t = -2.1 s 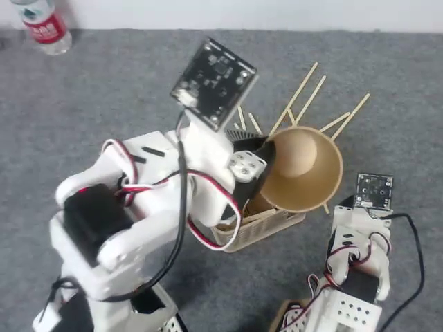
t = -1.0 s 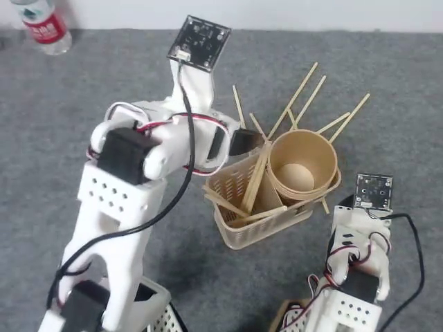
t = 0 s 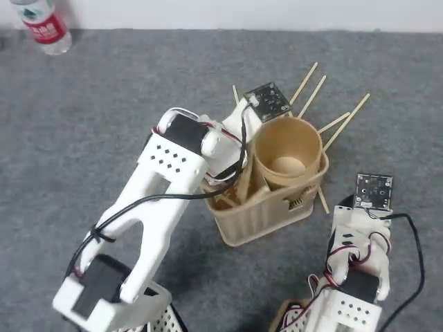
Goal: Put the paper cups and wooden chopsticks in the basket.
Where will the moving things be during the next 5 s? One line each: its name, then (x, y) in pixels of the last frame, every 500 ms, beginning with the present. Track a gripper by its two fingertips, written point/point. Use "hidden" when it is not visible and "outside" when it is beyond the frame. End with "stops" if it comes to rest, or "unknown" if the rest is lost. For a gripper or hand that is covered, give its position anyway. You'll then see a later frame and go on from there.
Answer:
brown paper cup: (288, 152) (244, 117) (200, 99) (187, 101) (183, 99) (179, 97) stops
beige plastic basket: (264, 189) (224, 154) (188, 145) (174, 145) (171, 145) (168, 145) stops
wooden chopstick: hidden (275, 163) (273, 163) (273, 163) (273, 163) (273, 163) (273, 163) (273, 163) (273, 163) (273, 163) (275, 150)
wooden chopstick: hidden (256, 159) (242, 148) stops
left gripper: (241, 156)/(246, 160) (202, 132)/(207, 136) (163, 128)/(169, 131) (144, 134)/(152, 138) (121, 159)/(142, 161) (98, 185)/(132, 185) (91, 207)/(131, 205) (104, 222)/(141, 218) (104, 227)/(141, 215) stops
right gripper: (352, 196)/(357, 196) (352, 196)/(358, 196) (352, 196)/(357, 196) (350, 196)/(356, 196) (341, 196)/(347, 196) (333, 195)/(339, 195) (318, 191)/(326, 189) (295, 177)/(306, 173) (271, 152)/(290, 144) (266, 154)/(279, 148) (270, 142)/(274, 139)

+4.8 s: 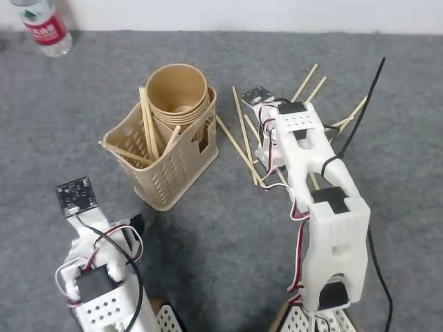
wooden chopstick: (273, 163) (278, 131) (180, 93) (119, 65) (136, 76) (116, 137) (127, 149) (133, 156) stops
wooden chopstick: (307, 160) (307, 160) (307, 160) (307, 160) (307, 160) (307, 160) (307, 160) (306, 151) (306, 128) (305, 105) (258, 84)
right gripper: (268, 154)/(273, 151) (272, 124)/(277, 122) (173, 90)/(181, 85) (111, 64)/(123, 61) (131, 79)/(140, 76) (114, 134)/(134, 118) (244, 112)/(269, 104) (319, 97)/(344, 94) (312, 94)/(330, 91) (305, 90)/(315, 88) (252, 81)/(259, 78)

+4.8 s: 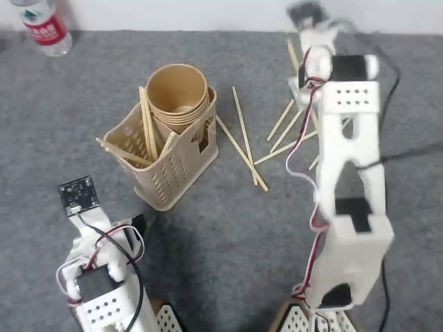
wooden chopstick: (305, 91) (188, 73) (115, 72) (107, 95) (115, 109) (141, 109) stops
wooden chopstick: (245, 135) hidden hidden hidden (245, 135) (245, 135) (245, 135) (253, 131) (265, 125) (272, 94) (243, 63)
wooden chopstick: (239, 148) hidden hidden hidden hidden (239, 148) (239, 148) (248, 143) (264, 133) (273, 102) (246, 73)
wooden chopstick: (303, 139) (303, 139) (303, 139) (303, 139) (303, 139) (303, 139) (303, 139) (308, 136) (315, 131) (320, 129) (320, 129)
right gripper: (300, 88)/(306, 86) (180, 70)/(190, 66) (101, 65)/(117, 59) (82, 78)/(110, 68) (133, 88)/(166, 78) (254, 99)/(283, 93) (241, 136)/(265, 128) (245, 142)/(263, 136) (261, 129)/(271, 125) (269, 98)/(276, 96) (241, 71)/(249, 68)

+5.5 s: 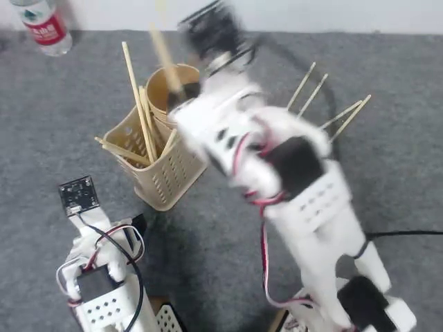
wooden chopstick: (141, 109) (140, 109) (140, 109) (142, 112) (143, 115) (142, 116) (142, 118) (142, 122) (143, 127) stops
wooden chopstick: (176, 86) (111, 105) (100, 122) (127, 116) (135, 113) (135, 114) (133, 116) (136, 117) (139, 123) (139, 130) (140, 136)
wooden chopstick: (181, 97) (121, 115) (111, 129) (137, 131) (158, 140) (166, 144) (167, 144) hidden hidden hidden hidden
right gripper: (171, 91)/(182, 85) (132, 132)/(141, 126) (126, 142)/(133, 135) (133, 143)/(147, 124) (146, 82)/(171, 73) (140, 62)/(168, 57) (123, 69)/(150, 64) (120, 71)/(146, 67) (116, 76)/(141, 72) (109, 73)/(135, 67) (107, 74)/(133, 67)

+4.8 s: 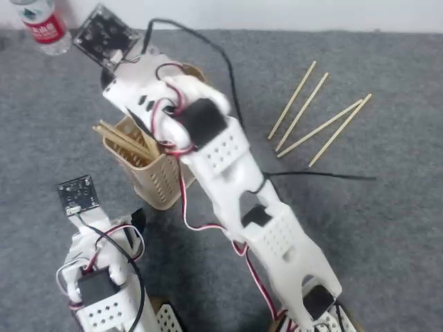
wooden chopstick: (139, 131) (141, 141) hidden (141, 145) stops
wooden chopstick: (320, 129) (320, 129) (320, 129) (320, 129) (320, 129) (320, 129) (322, 129) (326, 131) (330, 133) (325, 136) hidden
wooden chopstick: (340, 130) (340, 130) (340, 130) (340, 130) (340, 130) (340, 130) (340, 130) (340, 129) (334, 124) (325, 108) (284, 72)
right gripper: (105, 69)/(132, 63) (112, 86)/(135, 77) (131, 103)/(153, 91) (206, 62)/(236, 55) (336, 82)/(366, 84) (330, 110)/(358, 117) (330, 117)/(352, 126) (334, 120)/(349, 125) (333, 118)/(340, 120) (324, 101)/(330, 102) (280, 68)/(287, 67)

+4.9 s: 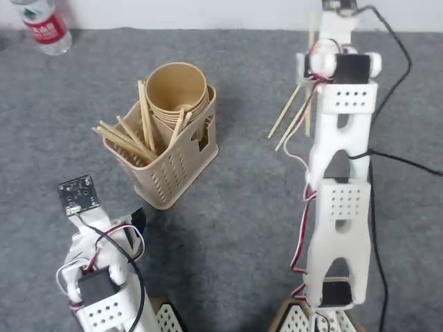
wooden chopstick: (310, 75) (177, 59) (150, 75) (129, 82) (119, 81) (124, 81) (130, 133) (130, 148) stops
right gripper: (307, 71)/(314, 71) (170, 54)/(181, 48) (150, 82)/(159, 76) (132, 93)/(140, 88) (118, 87)/(126, 81) (125, 90)/(132, 86) (123, 108)/(138, 95) (226, 60)/(251, 55) (297, 84)/(323, 84) (322, 111)/(344, 113) (332, 120)/(338, 121)

